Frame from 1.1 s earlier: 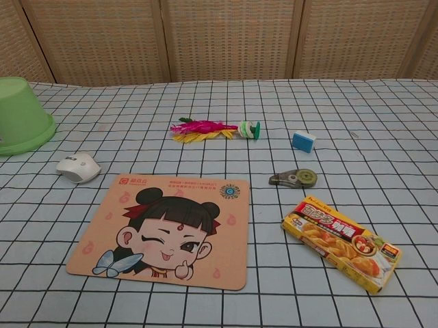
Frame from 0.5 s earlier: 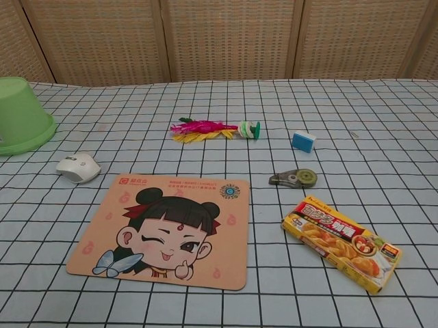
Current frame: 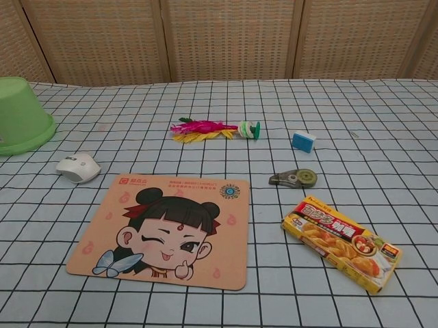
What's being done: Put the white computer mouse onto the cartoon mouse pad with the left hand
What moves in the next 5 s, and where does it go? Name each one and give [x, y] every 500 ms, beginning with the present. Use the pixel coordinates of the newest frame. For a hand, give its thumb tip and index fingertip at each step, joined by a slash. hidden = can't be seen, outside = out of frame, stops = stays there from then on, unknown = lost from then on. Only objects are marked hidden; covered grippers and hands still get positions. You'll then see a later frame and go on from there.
white computer mouse: [79, 167] [79, 167] [79, 167] [79, 168] [91, 154] [121, 163] [158, 187] [155, 206] [158, 212] [175, 211] [175, 211]
silver and black robot hand: outside [11, 160]/[36, 120] [41, 175]/[77, 139] [65, 181]/[96, 150] [83, 169]/[105, 144] [112, 176]/[137, 156] [144, 197]/[177, 181] [139, 210]/[175, 200] [142, 210]/[177, 207] [139, 205]/[197, 190] [111, 180]/[166, 136]

